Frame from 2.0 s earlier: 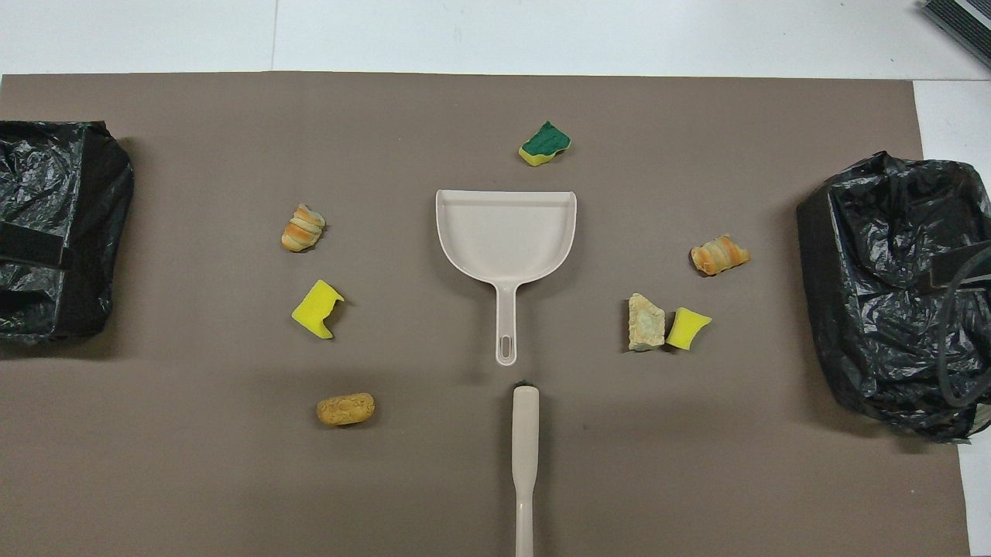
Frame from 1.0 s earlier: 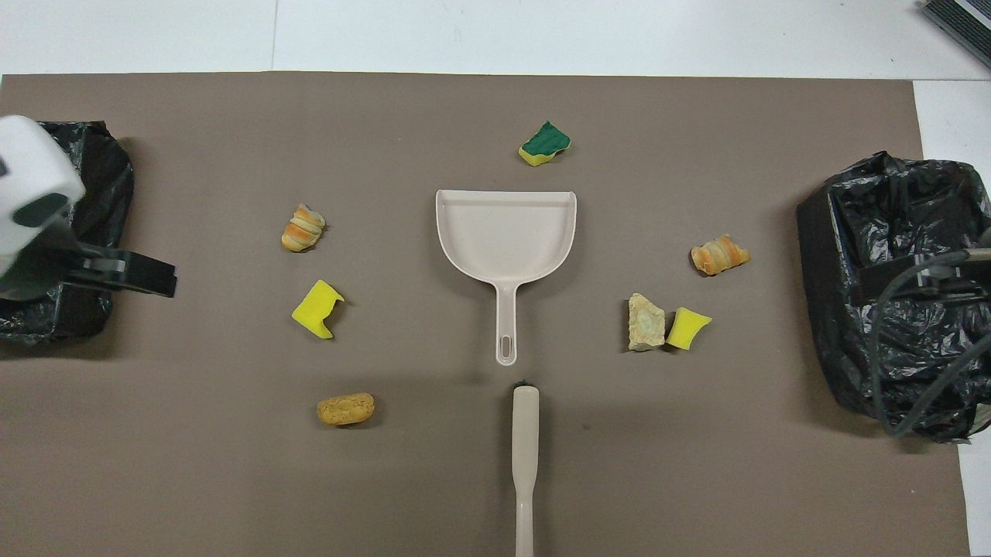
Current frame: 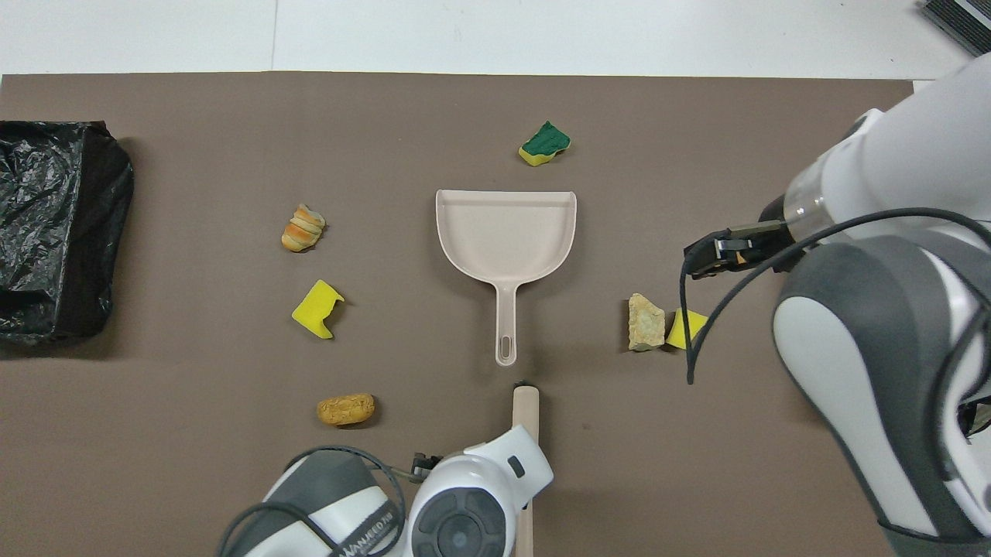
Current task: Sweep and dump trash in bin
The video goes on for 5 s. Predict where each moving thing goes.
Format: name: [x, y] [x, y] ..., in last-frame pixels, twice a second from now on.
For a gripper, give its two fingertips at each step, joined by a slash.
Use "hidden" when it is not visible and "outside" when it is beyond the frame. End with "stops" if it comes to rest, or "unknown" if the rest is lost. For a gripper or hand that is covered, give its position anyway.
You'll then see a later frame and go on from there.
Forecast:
beige dustpan: [506, 255] [506, 255] [506, 255] [506, 255] [506, 255] [515, 243] [570, 214] [600, 238] [592, 278] [575, 317] [563, 328]
beige hand brush: [525, 473] [525, 473] [525, 473] [525, 473] [525, 473] [498, 469] [407, 425] [326, 390] [311, 410] [316, 448] [278, 398]
robot's left gripper: [504, 476]/[442, 461] [544, 532]/[483, 515] [555, 543]/[497, 528] [554, 534]/[499, 521] [538, 522]/[511, 516] [507, 509]/[490, 505] [406, 475]/[390, 470] [301, 414]/[284, 407] [288, 482]/[273, 470] [295, 517]/[284, 503] [245, 437]/[234, 425]
robot's right gripper: [769, 261]/[695, 268] [646, 250]/[580, 253] [559, 274]/[498, 271] [523, 311]/[467, 312] [522, 331]/[491, 331] [520, 324]/[500, 324] [613, 290]/[593, 295] [689, 290]/[675, 305] [702, 304]/[696, 324] [674, 319]/[673, 340] [654, 318]/[653, 339]

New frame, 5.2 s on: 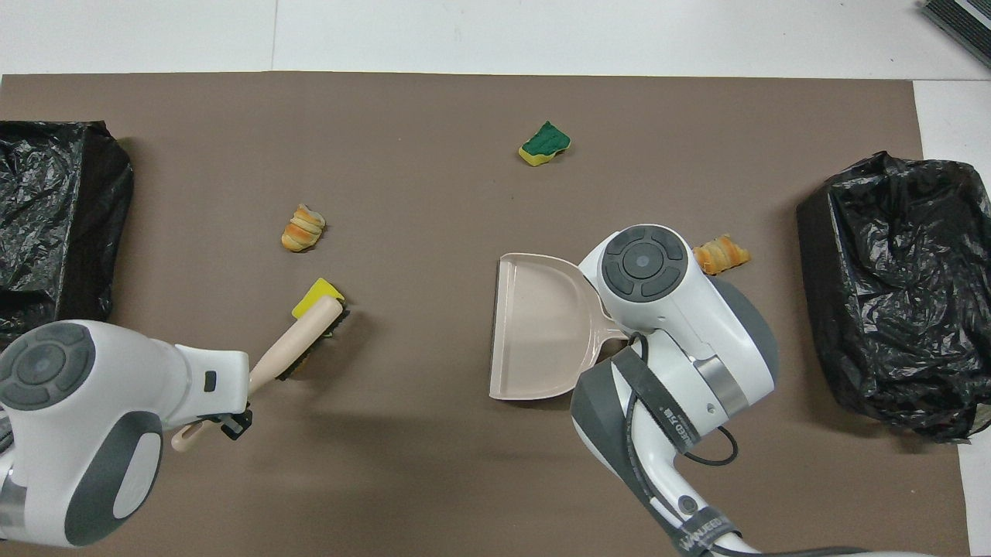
beige dustpan: [561, 328] [574, 333] [574, 333] [585, 334] [582, 334] [579, 334] [576, 336] [573, 339] stops
beige hand brush: [260, 371] [221, 286] [218, 240] [258, 288] [304, 307] [245, 368] [254, 361] [287, 333] [353, 341] [435, 362] [472, 383]
striped croissant piece: [304, 229] [304, 229] [304, 229] [331, 258] [381, 272] [384, 272] [384, 272] [385, 272] [411, 278] [460, 294] [484, 308]
notched yellow sponge piece: [317, 308] [317, 306] [317, 306] [320, 308] [357, 321] [359, 322] [361, 321] [363, 320] [405, 327] [470, 344] [507, 365]
brown oblong nugget: hidden [293, 351] [293, 351] [293, 351] [293, 351] [293, 351] [303, 342] [316, 331] hidden [325, 342] [325, 342]
robot's left gripper: [240, 404]/[228, 392] [199, 323]/[184, 312] [199, 271]/[186, 262] [235, 321]/[222, 311] [297, 340]/[283, 332] [237, 402]/[217, 402] [269, 410]/[252, 418] [307, 361]/[291, 366] [349, 364]/[333, 362] [441, 403]/[425, 400] [505, 420]/[487, 416]
robot's right gripper: [654, 318]/[654, 339] [669, 311]/[671, 331] [670, 312]/[672, 332] [681, 310]/[683, 330] [679, 311]/[682, 331] [675, 312]/[678, 332] [675, 313]/[678, 333] [668, 316]/[670, 336] stops

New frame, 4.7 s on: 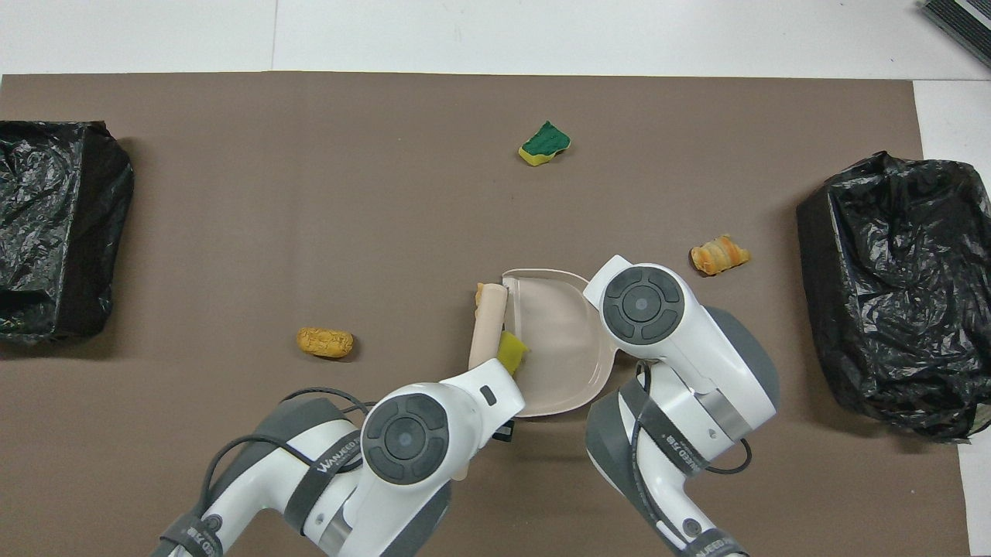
beige dustpan: [568, 340] [568, 340] [568, 340] [568, 340] [568, 340] [568, 340] [568, 340] [568, 340] [568, 337] [573, 334] [595, 318]
beige hand brush: [477, 374] [468, 390] [325, 369] [276, 373] [338, 351] [421, 350] [500, 371] [517, 383] [472, 433] [458, 491] [477, 528]
striped croissant piece: [488, 305] [482, 311] [482, 311] [482, 311] [482, 311] [490, 308] [528, 297] [540, 296] [535, 293] [535, 288] [551, 271]
notched yellow sponge piece: [506, 354] [508, 374] [508, 374] [508, 374] [508, 374] [516, 375] [550, 378] [566, 381] [564, 381] [567, 379] [587, 367]
brown oblong nugget: [325, 342] [325, 342] hidden [325, 342] [371, 336] [449, 337] [528, 340] [547, 334] [543, 330] [544, 326] [564, 311]
robot's left gripper: [483, 414]/[467, 410] [471, 435]/[453, 432] [335, 403]/[316, 405] [289, 400]/[272, 405] [353, 380]/[337, 384] [440, 380]/[424, 383] [521, 401]/[505, 401] [527, 420]/[510, 419] [473, 459]/[456, 461] [473, 552]/[455, 553] outside
robot's right gripper: [664, 322]/[665, 342] [664, 322]/[665, 342] [664, 322]/[665, 342] [664, 322]/[665, 342] [664, 322]/[665, 342] [664, 322]/[665, 342] [664, 322]/[665, 342] [666, 322]/[667, 343] [666, 318]/[668, 338] [672, 308]/[675, 329] [695, 294]/[698, 315]

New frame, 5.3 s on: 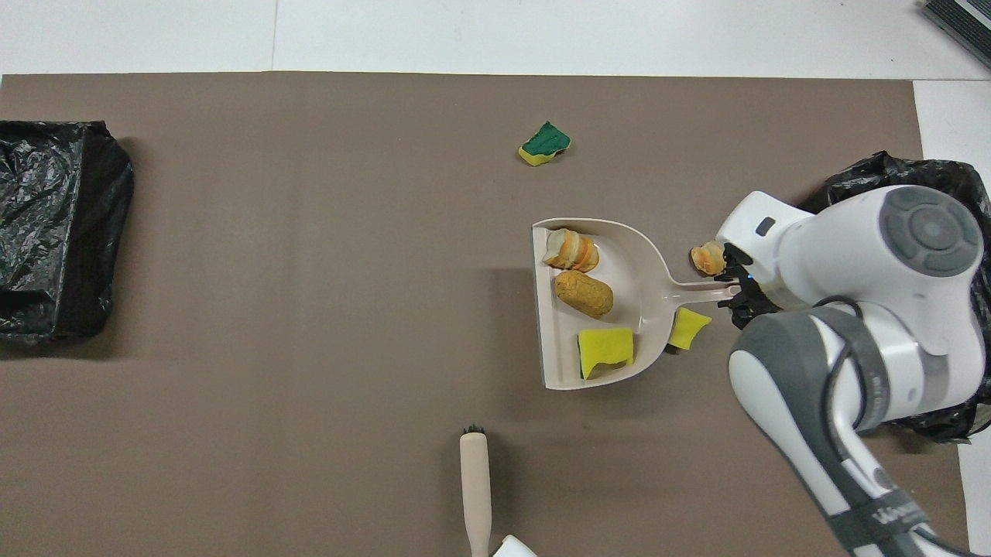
beige dustpan: [615, 300] [634, 286] [668, 265] [737, 245] [828, 239] [932, 276] [989, 298] [989, 281] [983, 263] [916, 220] [797, 189]
striped croissant piece: [570, 251] [620, 242] [654, 222] [723, 205] [817, 200] [921, 235] [973, 253] [889, 233] [866, 238] hidden hidden
notched yellow sponge piece: [605, 351] [625, 335] [654, 313] [721, 293] [812, 286] [922, 316] [979, 337] [922, 342] [904, 334] [904, 334] hidden
brown oblong nugget: [584, 292] [639, 283] [672, 265] [740, 248] [834, 243] [924, 269] hidden [886, 307] [880, 302] [880, 302] hidden
robot's left gripper: outside outside [480, 530]/[420, 539] [383, 415]/[319, 424] [223, 330]/[153, 333] [162, 314]/[79, 312] [150, 292]/[65, 288] [144, 286]/[57, 275] [80, 286]/outside [93, 276]/outside [94, 275]/[1, 257]
robot's right gripper: [721, 277]/[724, 299] [735, 271]/[737, 293] [766, 258]/[767, 280] [842, 245]/[842, 267] [953, 233]/[953, 256] outside outside outside outside outside [903, 246]/[887, 263]

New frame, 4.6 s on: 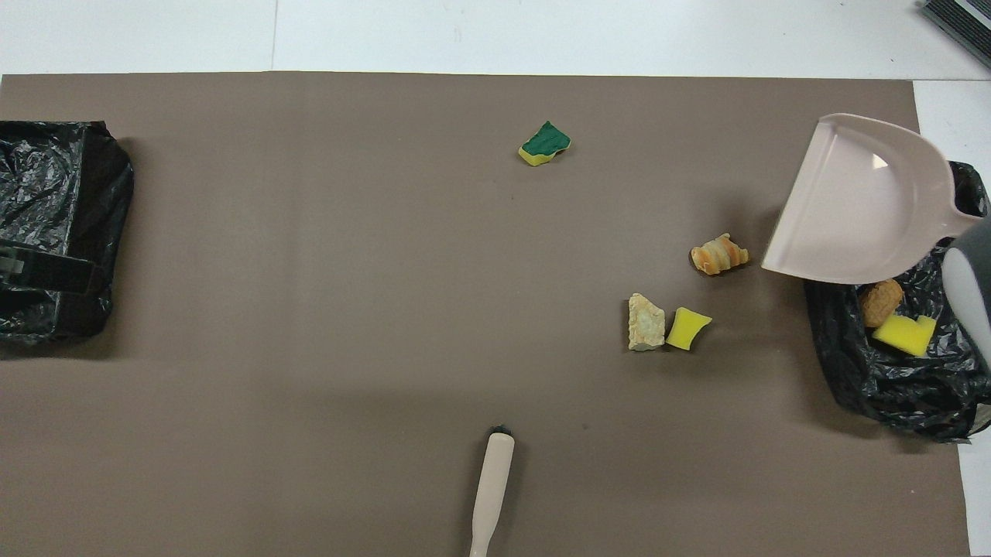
beige dustpan: [873, 206] [765, 181] [647, 185] [538, 214] [490, 248] [473, 254] stops
robot's right gripper: outside [850, 253]/[832, 267] [692, 273]/[671, 279] [568, 301]/[548, 305] [502, 330]/[483, 332] [487, 335]/[468, 337] [509, 330]/[453, 334] [531, 363]/[468, 358] [514, 464]/[454, 447] [516, 555]/[456, 538] outside

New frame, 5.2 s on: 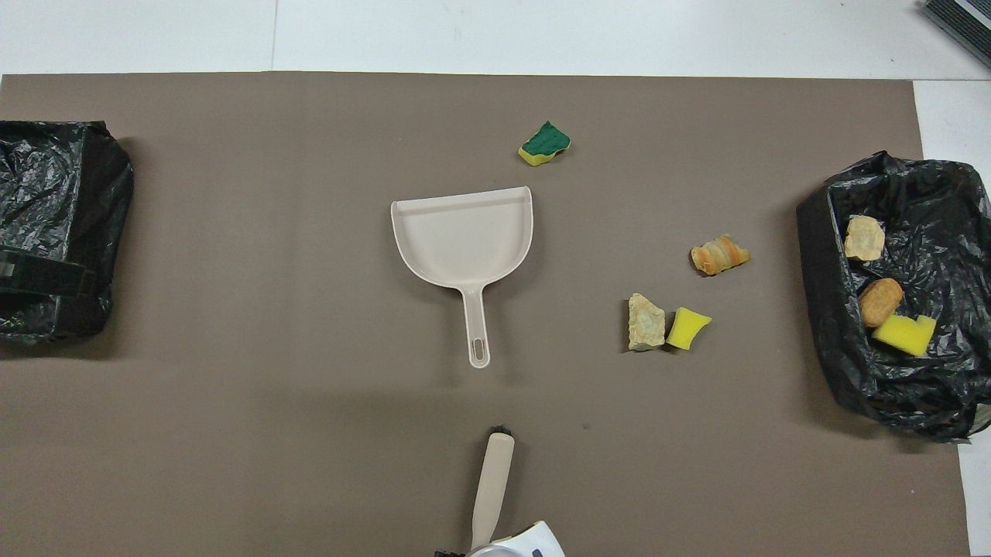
beige hand brush: [483, 518] [486, 517] [548, 481] [673, 417] [788, 359] [793, 315] [757, 318] [726, 304] [717, 254] [681, 197] [610, 168]
orange croissant piece: [718, 255] [718, 255] [718, 255] [718, 255] [718, 255] [714, 258] [693, 269] [656, 285] [647, 283] [647, 283] hidden
robot's left gripper: [80, 280]/outside [80, 280]/outside [80, 280]/outside [80, 280]/outside [66, 282]/outside outside outside [177, 304]/[91, 295] [345, 326]/[274, 328] [449, 313]/[390, 327] [499, 313]/[445, 335]
robot's right gripper: outside outside [545, 536]/[527, 532] [675, 459]/[655, 458] [818, 399]/[798, 402] [826, 339]/[808, 345] [791, 340]/[775, 346] [744, 334]/[730, 343] [743, 270]/[731, 281] [705, 216]/[692, 226] [619, 187]/[605, 193]

